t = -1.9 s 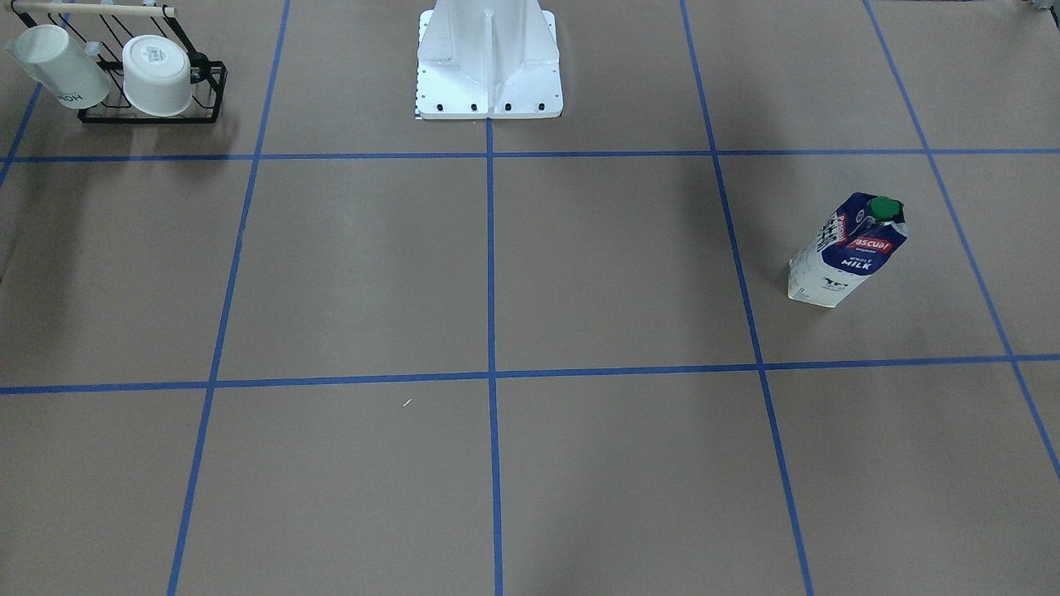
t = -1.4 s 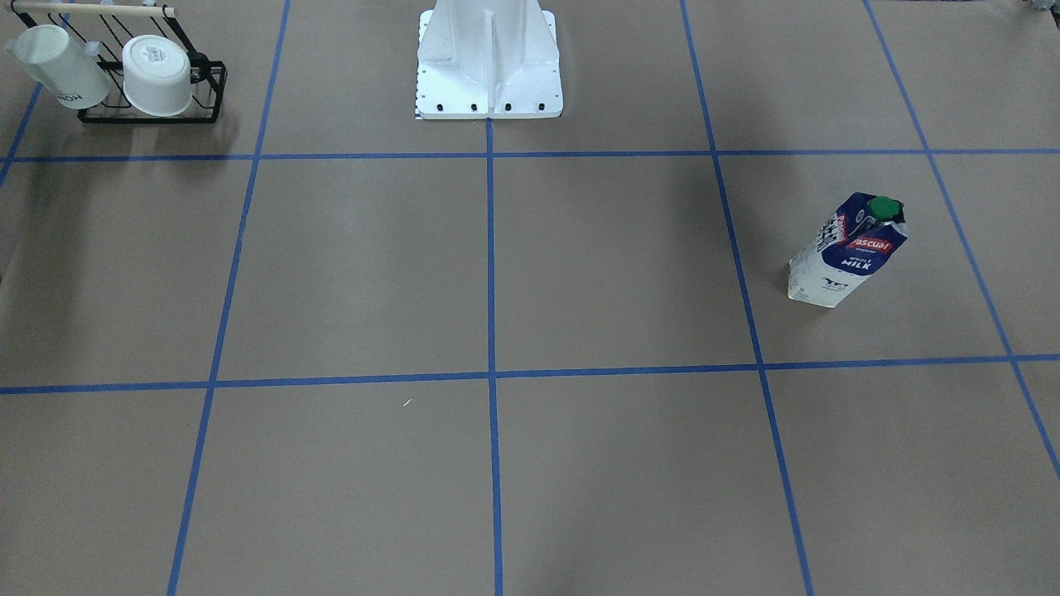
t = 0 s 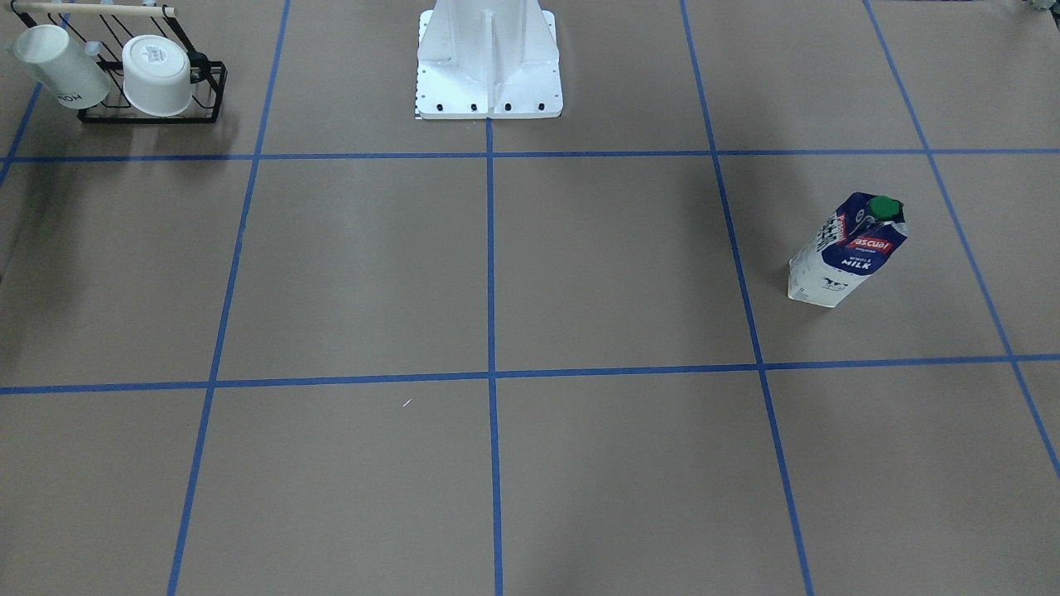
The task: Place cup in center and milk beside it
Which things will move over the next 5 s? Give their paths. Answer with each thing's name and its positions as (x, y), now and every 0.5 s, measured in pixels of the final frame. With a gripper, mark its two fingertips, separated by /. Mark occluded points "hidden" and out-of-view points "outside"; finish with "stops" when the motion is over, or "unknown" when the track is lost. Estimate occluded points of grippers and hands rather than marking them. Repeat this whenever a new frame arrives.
white cup with dark interior: hidden hidden hidden hidden (242, 286) (322, 271) (453, 246) (492, 240) stops
robot's right gripper: outside outside outside outside (70, 288)/(66, 290) (353, 283)/(349, 284) (457, 235)/(453, 235) (470, 230)/(467, 230) (482, 233)/(456, 235) (460, 256)/(390, 263) (152, 323)/(64, 344)

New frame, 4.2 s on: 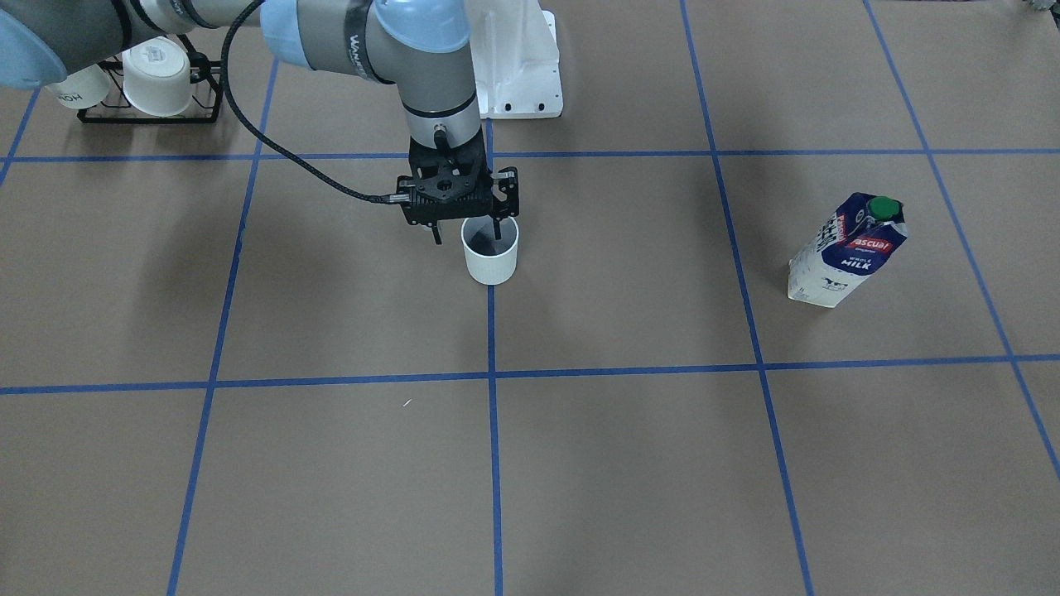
blue and white milk carton: (846, 250) (846, 250) (846, 250) (846, 250) (846, 250) (845, 250) (843, 250) (785, 246) (703, 240) (620, 234) (581, 233)
robot's left gripper: outside outside outside (1038, 218)/(976, 196) (953, 221)/(890, 208) (913, 233)/(849, 223) (887, 237)/(836, 228) (870, 239)/(838, 233) (817, 242)/(786, 237) (656, 214)/(625, 214) (580, 204)/(550, 205)
robot's right gripper: (492, 235)/(444, 239) (329, 299)/(252, 310) outside outside outside stops

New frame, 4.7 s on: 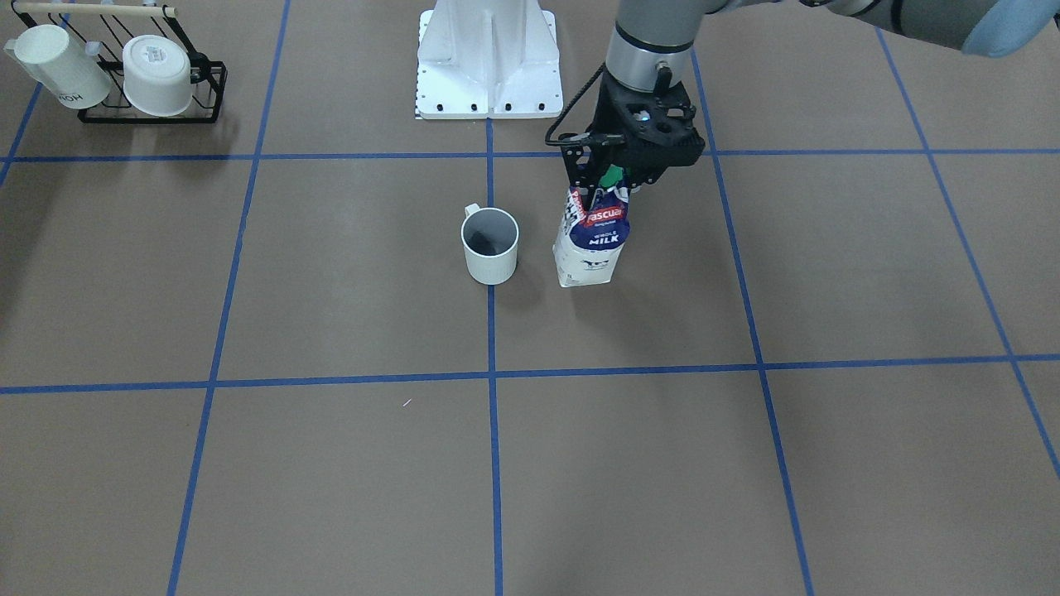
blue and white milk carton: (593, 232) (576, 233) (558, 234) (549, 236) stops
robot's left gripper: (619, 207)/(588, 208) (576, 205)/(546, 206) (570, 212)/(541, 213) (570, 217)/(538, 217) (606, 199)/(538, 195) (770, 223)/(693, 208) (1045, 252)/(958, 238) outside outside/(1051, 187) stops

